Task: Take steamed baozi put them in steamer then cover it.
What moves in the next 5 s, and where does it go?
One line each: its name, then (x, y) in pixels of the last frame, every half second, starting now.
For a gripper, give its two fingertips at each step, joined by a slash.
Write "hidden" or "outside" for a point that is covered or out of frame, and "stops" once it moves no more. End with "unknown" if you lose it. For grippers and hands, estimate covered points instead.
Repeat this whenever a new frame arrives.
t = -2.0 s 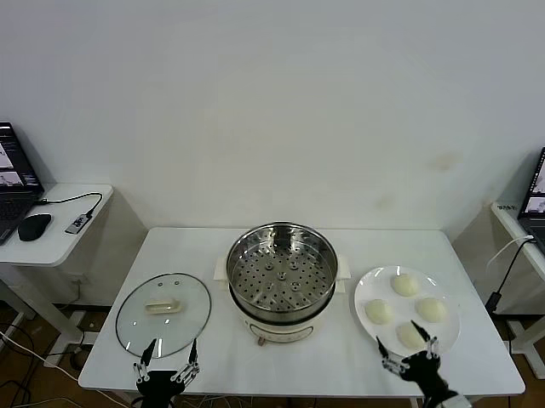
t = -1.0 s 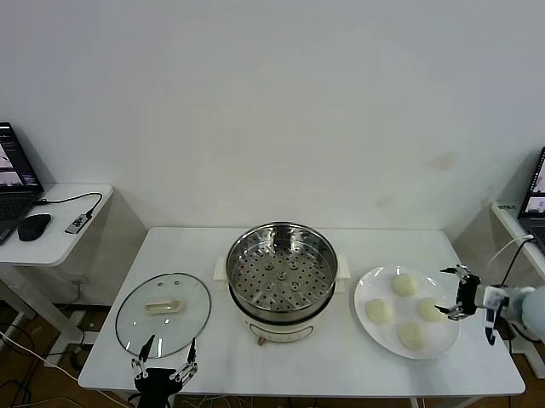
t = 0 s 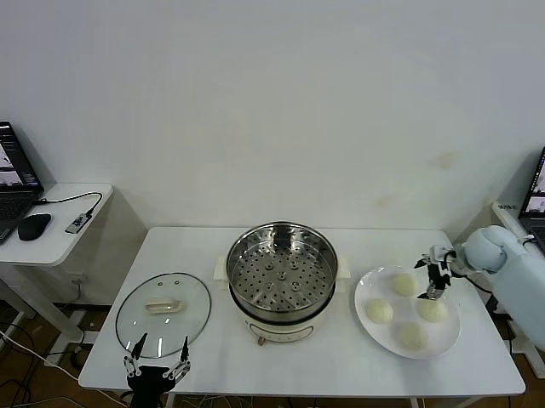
white baozi: (405, 285) (405, 284) (406, 282) (410, 279) (387, 230) (319, 219) (286, 239) (280, 247) stops
robot's left gripper: (148, 333)/(188, 336) (145, 331)/(185, 335) (143, 331)/(184, 334) (145, 329)/(185, 333) (145, 324)/(185, 328) (144, 321)/(184, 323) (144, 321)/(184, 322) (144, 318)/(184, 320) (145, 315)/(185, 318) (146, 307)/(186, 311) (146, 306)/(186, 310)
robot's right gripper: (412, 269)/(414, 297) (406, 271)/(408, 297) (406, 277)/(407, 294) (414, 262)/(416, 280) (368, 211)/(372, 231) (296, 219)/(307, 237) (277, 237)/(294, 249) (269, 244)/(292, 253) (282, 222)/(308, 241) (351, 222)/(366, 252) (386, 263)/(398, 295)

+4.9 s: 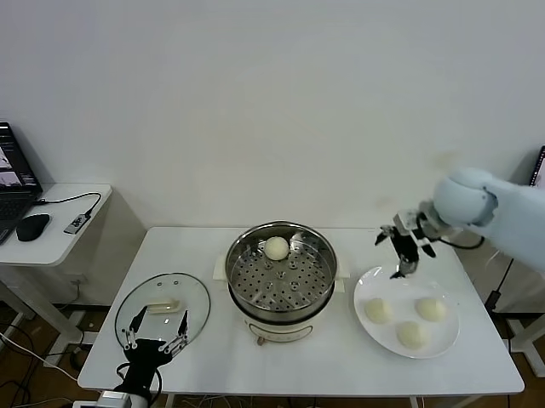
white baozi: (379, 311) (379, 311) (377, 310) (376, 310) (383, 299) (371, 255) (314, 242) (271, 254) (251, 269) stops
robot's left gripper: (147, 306)/(187, 310) (140, 306)/(180, 310) (138, 309)/(178, 312) (137, 310)/(177, 313) (137, 308)/(177, 311) (140, 302)/(180, 306) (134, 297)/(174, 301) (132, 295)/(172, 299) (129, 295)/(170, 299) (131, 290)/(172, 295) (135, 291)/(176, 296)
robot's right gripper: (383, 256)/(395, 288) (393, 287)/(403, 318) (381, 295)/(391, 325) (375, 300)/(382, 322) (383, 290)/(388, 308) (366, 239)/(371, 259) (300, 229)/(303, 248) (263, 253)/(265, 272) (251, 257)/(253, 281) (289, 238)/(297, 268) (368, 256)/(381, 289)

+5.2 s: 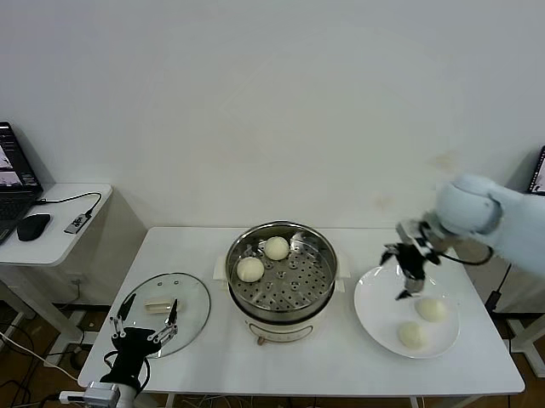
white baozi: (412, 335) (412, 335) (412, 335) (412, 334) (412, 325) (396, 274) (346, 240) (297, 261) (282, 281) (279, 290) (279, 291)
robot's left gripper: (136, 293)/(177, 298) (137, 296)/(178, 302) (135, 298)/(176, 302) (134, 297)/(175, 302) (135, 295)/(177, 300) (135, 292)/(176, 297) (131, 293)/(173, 297) (126, 293)/(168, 296) (122, 296)/(165, 298) (122, 297)/(165, 299) (119, 292)/(162, 295)
robot's right gripper: (392, 273)/(405, 306) (418, 303)/(431, 337) (416, 318)/(429, 351) (412, 324)/(421, 350) (414, 319)/(420, 338) (401, 254)/(405, 273) (331, 227)/(339, 246) (287, 256)/(301, 272) (272, 278)/(291, 288) (268, 284)/(294, 294) (289, 247)/(317, 267)

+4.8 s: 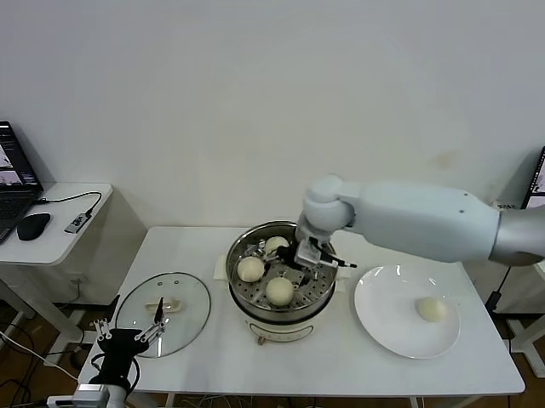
white baozi: (432, 309) (432, 309) (432, 309) (432, 309) (432, 309) (430, 309) (414, 274) (367, 237) (312, 238) (301, 255) (301, 265)
robot's right gripper: (271, 270)/(302, 285) (336, 229)/(356, 258) (406, 253)/(417, 284) (437, 282)/(445, 313) (436, 293)/(443, 323) (433, 299)/(437, 321) (424, 275)/(427, 294) (362, 222)/(364, 242) (311, 232)/(314, 253) (305, 251)/(308, 270) (306, 250)/(311, 276)

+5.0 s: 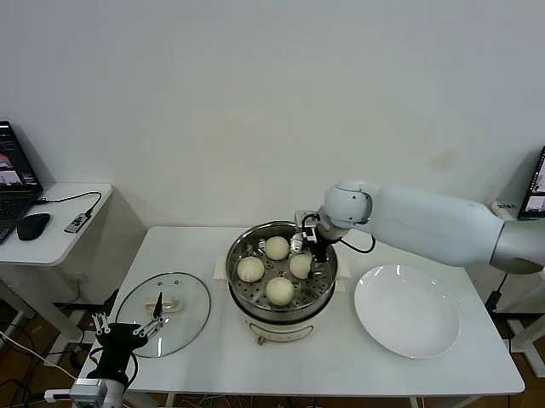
glass lid with cream handle: (163, 314) (163, 314) (163, 314) (163, 314) (163, 314) (163, 314) (163, 314) (163, 314) (163, 314) (162, 314) (149, 306)
robot's left gripper: (119, 288)/(162, 291) (118, 287)/(161, 290) (122, 290)/(165, 292) (128, 289)/(170, 293) (129, 301)/(158, 319) (144, 304)/(155, 325) (148, 286)/(155, 308) (155, 278)/(161, 299) (155, 274)/(161, 293) (157, 281)/(160, 288) (146, 274)/(147, 276)
robot's right gripper: (306, 250)/(311, 276) (313, 233)/(314, 265) (325, 214)/(311, 245) (373, 226)/(343, 246) (469, 277)/(429, 282) (506, 305)/(462, 303) (517, 322)/(472, 317) (519, 327)/(474, 322) (519, 329)/(474, 323) (515, 328)/(470, 324) (502, 321)/(458, 319)

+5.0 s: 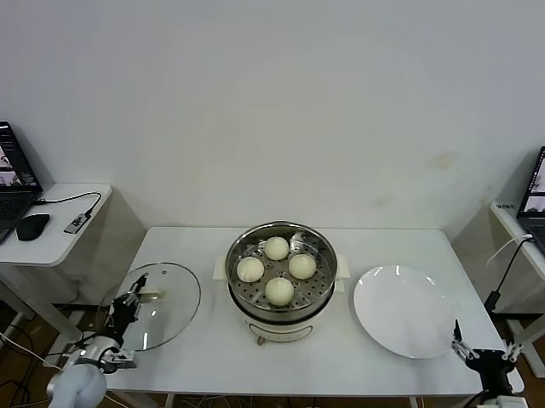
glass lid with cream handle: (149, 306) (147, 279) (183, 265) (230, 262) (268, 261) (278, 263) (280, 266) stops
robot's left gripper: (146, 274)/(147, 276) (124, 242)/(125, 245) (173, 226)/(174, 228) (233, 221)/(234, 224) (270, 218)/(270, 221) (280, 222)/(281, 225) (280, 229)/(281, 231) (281, 229)/(281, 233) (269, 227)/(274, 246) (221, 257)/(247, 283) (166, 318)/(206, 327)
robot's right gripper: (502, 321)/(458, 319) (490, 319)/(447, 319) (472, 319)/(431, 319) (455, 321)/(416, 322) (453, 322)/(415, 323) (449, 324)/(411, 325) (445, 324)/(407, 326) (443, 325)/(406, 327) (441, 325)/(404, 328) (432, 323)/(395, 327) (406, 334)/(371, 343)

